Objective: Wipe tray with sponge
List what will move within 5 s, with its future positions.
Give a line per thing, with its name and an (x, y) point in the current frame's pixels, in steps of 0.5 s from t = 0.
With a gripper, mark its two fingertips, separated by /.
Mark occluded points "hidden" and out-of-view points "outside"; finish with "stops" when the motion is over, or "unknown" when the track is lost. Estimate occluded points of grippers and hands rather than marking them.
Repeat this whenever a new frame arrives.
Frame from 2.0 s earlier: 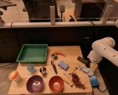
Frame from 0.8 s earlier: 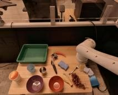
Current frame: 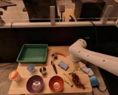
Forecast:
robot's right gripper: (76, 69)/(70, 57) (74, 68)/(68, 57) (73, 68)/(66, 57) (72, 68)/(65, 58) (71, 68)/(64, 58) (70, 69)/(63, 59) (69, 70)/(63, 60) (68, 70)/(63, 60) (67, 71)/(63, 61) (67, 72)/(63, 61) (66, 71)/(64, 63)

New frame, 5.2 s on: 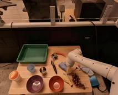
blue sponge: (64, 67) (64, 67) (65, 68) (65, 67) (64, 65) (62, 62) (59, 59) (57, 58) (55, 57) (53, 55) (51, 54)
robot's right gripper: (66, 70)/(64, 64) (67, 71)/(64, 62) (67, 69)/(66, 66) (67, 68)/(67, 67) (67, 66)/(67, 66) (65, 63)/(64, 62) (62, 60)/(62, 59) (60, 58)/(60, 57) (58, 56)/(58, 56) (56, 55)/(56, 54) (55, 54)/(54, 53)

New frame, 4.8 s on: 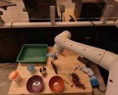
blue sponge: (52, 55) (50, 54) (48, 53) (46, 53) (45, 53) (44, 53) (42, 52) (42, 52) (41, 52) (40, 51) (40, 51)
robot's right gripper: (55, 54)/(55, 54) (53, 53)/(53, 52) (51, 52)/(51, 52) (50, 52)/(49, 51) (49, 52)/(48, 51) (47, 51)/(47, 51) (46, 51)/(45, 50) (45, 51)/(45, 50) (45, 50)/(44, 50) (44, 50)/(43, 49) (44, 49)/(43, 49)

